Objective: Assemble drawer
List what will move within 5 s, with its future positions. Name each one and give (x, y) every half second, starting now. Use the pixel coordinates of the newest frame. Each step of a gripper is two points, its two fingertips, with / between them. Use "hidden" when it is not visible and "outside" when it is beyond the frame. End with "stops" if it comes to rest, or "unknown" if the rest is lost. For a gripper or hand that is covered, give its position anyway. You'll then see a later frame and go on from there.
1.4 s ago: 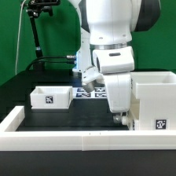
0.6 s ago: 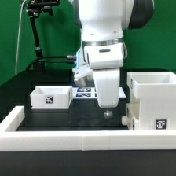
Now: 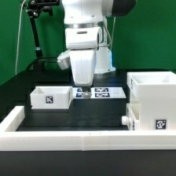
gripper: (87, 97)/(88, 88) (87, 97)/(88, 88) (77, 91)/(85, 84) (77, 92)/(85, 84) (77, 93)/(85, 86) (66, 97)/(87, 92) (66, 97)/(90, 93) (67, 87)/(91, 85) (68, 87)/(92, 85) (64, 88)/(88, 87) (62, 89)/(85, 88)

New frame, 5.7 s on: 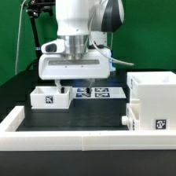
white drawer with knob: (52, 97) (52, 97) (52, 97) (55, 97) (58, 96) (63, 94) (69, 91) (78, 91) (85, 91) (90, 91) (97, 95)
gripper: (63, 93)/(86, 93) (63, 98)/(85, 97) (67, 98)/(81, 97) (73, 97)/(75, 97) (73, 97)/(75, 97) (81, 88)/(84, 88) (81, 88)/(83, 87) (79, 90)/(81, 89) (79, 90)/(80, 89) (80, 90)/(80, 89) (86, 95)/(87, 94)

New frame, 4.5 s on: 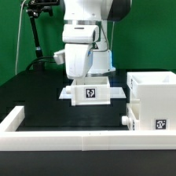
white drawer with knob: (90, 91) (97, 95) (104, 98) (109, 100) (112, 101) (117, 103) (120, 103) (120, 103) (121, 103) (123, 102) (123, 102)
gripper: (80, 90)/(80, 89) (86, 95)/(87, 94) (88, 96)/(88, 95) (95, 99)/(95, 98) (95, 99)/(94, 98) (100, 101)/(100, 99) (105, 101)/(105, 100) (111, 102)/(112, 101) (112, 102)/(112, 101) (114, 101)/(114, 100) (115, 101)/(115, 100)

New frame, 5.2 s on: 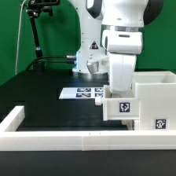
white drawer with knob: (123, 102) (127, 101) (127, 102) (127, 102) (127, 102) (127, 102) (127, 102) (130, 102) (134, 102) (144, 102) (148, 102)
gripper: (114, 101)/(114, 101) (114, 100)/(113, 100) (115, 100)/(113, 94) (110, 85)/(107, 78) (91, 95)/(89, 86) (80, 96)/(79, 87) (73, 101)/(73, 91) (93, 103)/(92, 92) (95, 103)/(96, 92) (106, 103)/(106, 91) (118, 102)/(116, 91)

